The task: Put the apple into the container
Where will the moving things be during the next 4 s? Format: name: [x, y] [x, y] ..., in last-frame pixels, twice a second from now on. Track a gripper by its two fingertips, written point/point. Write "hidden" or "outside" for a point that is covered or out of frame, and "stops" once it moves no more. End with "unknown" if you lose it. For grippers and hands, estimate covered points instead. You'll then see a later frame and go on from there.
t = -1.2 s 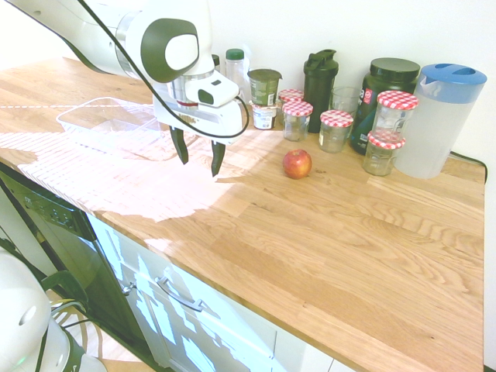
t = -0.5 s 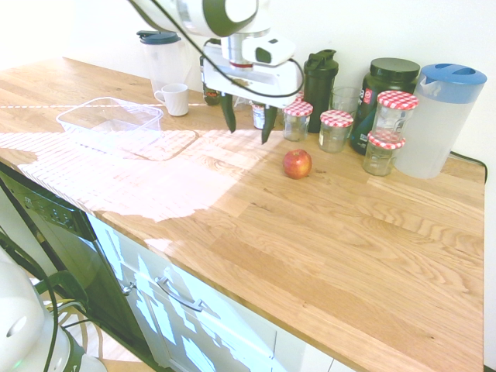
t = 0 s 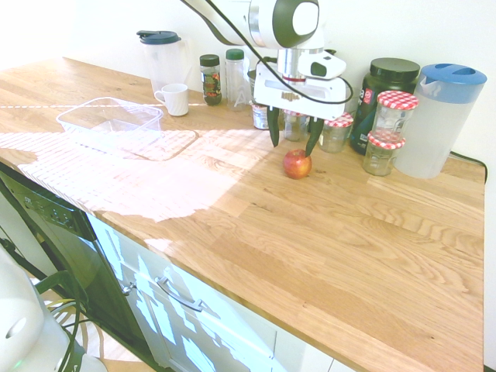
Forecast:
red apple: [297, 164] [297, 164] [297, 164] [294, 156] [243, 101] [160, 74] [131, 84] [130, 103] [130, 123]
gripper: [309, 154]/[279, 144] [313, 166]/[283, 157] [313, 170]/[284, 161] [307, 172]/[284, 164] [266, 105]/[243, 99] [170, 80]/[148, 76] [132, 107]/[112, 104] [138, 128]/[119, 125] [139, 128]/[119, 125]

